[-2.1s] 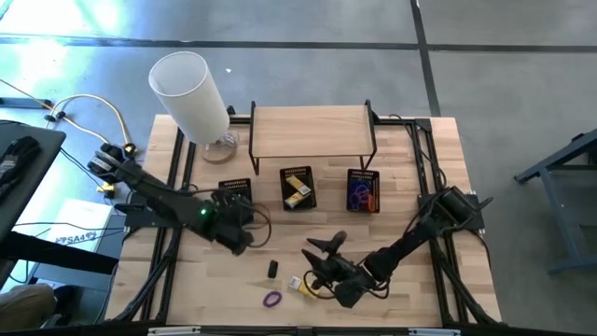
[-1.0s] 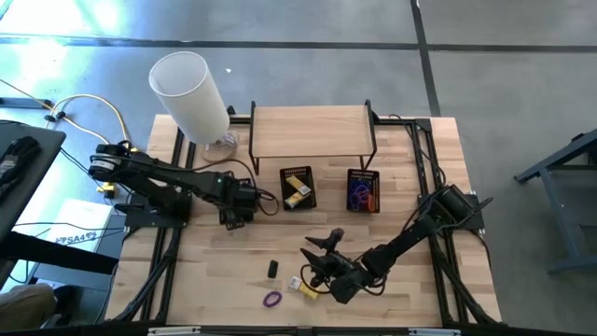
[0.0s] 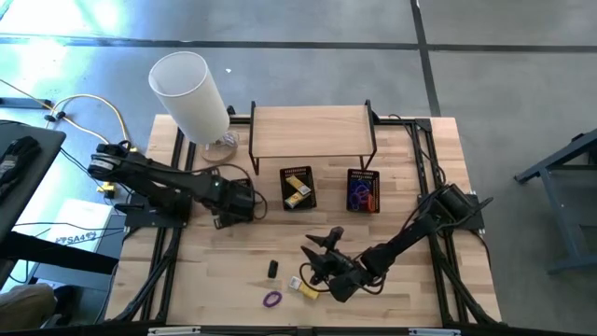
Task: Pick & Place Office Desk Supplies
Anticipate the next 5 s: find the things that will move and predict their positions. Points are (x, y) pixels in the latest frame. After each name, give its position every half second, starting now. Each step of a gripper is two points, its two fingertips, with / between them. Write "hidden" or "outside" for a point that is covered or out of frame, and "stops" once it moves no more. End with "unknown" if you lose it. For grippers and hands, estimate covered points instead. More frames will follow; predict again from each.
robot's left gripper: (219, 192)/(221, 200) (220, 215)/(222, 223) (239, 252)/(239, 261) (239, 264)/(238, 274) (243, 265)/(242, 274) (252, 259)/(252, 268) (255, 259)/(255, 268) (254, 261)/(254, 270) (254, 261)/(254, 270) (254, 261)/(254, 270) (261, 255)/(261, 264)
robot's right gripper: (302, 246)/(306, 236) (307, 263)/(310, 251) (315, 289)/(315, 274) (315, 295)/(315, 275) (327, 328)/(321, 296) (323, 319)/(322, 292) (313, 301)/(315, 277) (307, 298)/(308, 274) (306, 298)/(306, 275) (305, 294)/(305, 282) (304, 283)/(303, 275)

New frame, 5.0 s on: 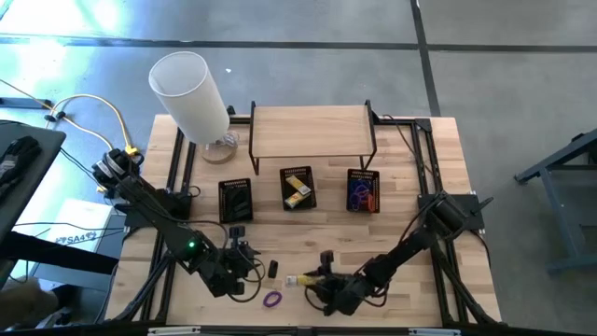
yellow and white eraser: (301, 280) (299, 230) (297, 190) stops
robot's left gripper: (261, 255)/(261, 264) (257, 261)/(257, 270) (252, 269)/(251, 278) (253, 266)/(253, 276) (256, 266)/(256, 276) (263, 258)/(264, 270) (267, 248)/(270, 269) (270, 251)/(268, 272) (275, 261)/(270, 281) stops
robot's right gripper: (304, 283)/(303, 275) (297, 225)/(301, 218) (298, 196)/(303, 192) (296, 193)/(305, 185) (297, 208)/(304, 192) (316, 243)/(319, 222) (324, 255)/(326, 234) (318, 269)/(320, 248) stops

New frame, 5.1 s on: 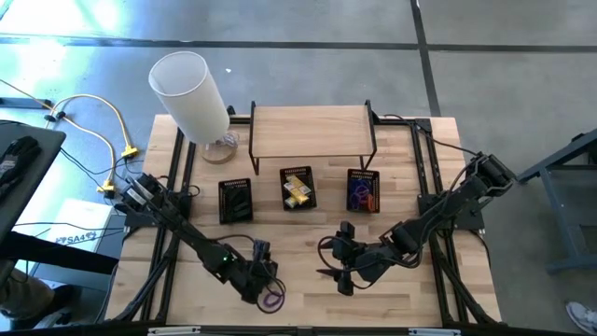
small black block: (272, 269) (272, 267) (271, 265) hidden hidden hidden hidden (235, 198) stops
robot's left gripper: (276, 263)/(272, 279) (274, 270)/(274, 271) (271, 260)/(271, 260) (238, 217)/(238, 217) (231, 202)/(235, 207) (230, 193)/(236, 200) (227, 205)/(233, 212) (231, 240)/(235, 249) (245, 290)/(243, 301) (255, 293)/(253, 314) (263, 293)/(261, 316)
robot's right gripper: (317, 270)/(319, 249) (317, 270)/(319, 249) (317, 274)/(319, 253) (317, 273)/(318, 252) (317, 274)/(318, 253) (317, 275)/(318, 254) (318, 274)/(319, 253) (315, 276)/(316, 255) (311, 292)/(311, 271) (310, 301)/(310, 280) (314, 310)/(312, 288)

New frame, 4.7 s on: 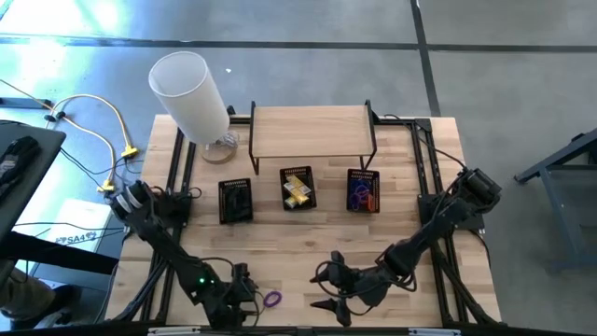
purple coiled ring: (272, 299) (272, 299) (275, 296) (280, 289) (285, 275) (287, 257) (287, 257) (287, 257) (288, 256) (297, 246) (328, 221)
robot's left gripper: (258, 289)/(255, 313) (267, 286)/(267, 309) (272, 281)/(273, 302) (273, 286)/(274, 290) (280, 275)/(280, 277) (282, 255)/(283, 257) (280, 257)/(280, 259) (283, 252)/(283, 253) (282, 250)/(283, 255) (283, 251)/(285, 266) (282, 255)/(284, 273)
robot's right gripper: (311, 305)/(311, 283) (314, 310)/(313, 288) (314, 309)/(313, 287) (313, 308)/(312, 285) (310, 302)/(309, 279) (297, 272)/(303, 256) (287, 268)/(289, 252) (286, 265)/(288, 252) (287, 256)/(287, 255) (295, 251)/(295, 250) (329, 220)/(329, 219)

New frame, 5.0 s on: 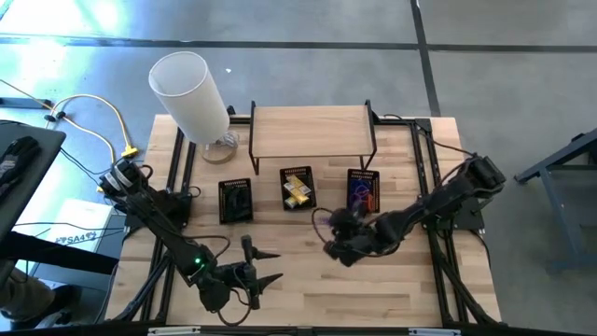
purple coiled ring: (326, 222) (352, 200) (359, 192) stops
robot's left gripper: (281, 255)/(284, 272) (286, 264)/(286, 281) (286, 263)/(286, 281) (287, 264)/(286, 281) (281, 254)/(280, 268) (258, 217)/(258, 217) (236, 187)/(236, 187) (224, 186)/(224, 186) (226, 186)/(226, 186) (235, 194)/(235, 194) (236, 203)/(236, 203)
robot's right gripper: (326, 222)/(327, 222) (365, 192)/(365, 191) (364, 187)/(366, 186) (357, 185)/(368, 179) (346, 198)/(353, 187) (366, 200)/(366, 199) (392, 191)/(392, 191) (399, 202)/(399, 202) (387, 210)/(387, 210) (377, 212)/(377, 212) (375, 212)/(375, 212)

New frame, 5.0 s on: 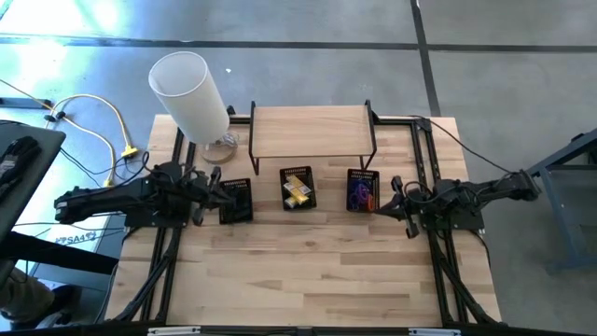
small black block: (235, 198) (235, 198) (235, 198) (235, 198) (235, 198) (235, 198) (235, 198) (235, 198) (243, 196) (258, 172) hidden
black plastic basket: (236, 201) (236, 201) (236, 201) (236, 201) (236, 201) (236, 201) (236, 201) (236, 201) (243, 200) (258, 175) (274, 135)
robot's left gripper: (236, 203)/(236, 203) (240, 195)/(240, 195) (241, 184)/(241, 184) (241, 193)/(241, 193) (243, 219)/(243, 219) (244, 227)/(244, 229) (247, 217)/(248, 229) (244, 216)/(245, 226) (249, 222)/(249, 222) (266, 201)/(266, 201) (282, 157)/(282, 157)

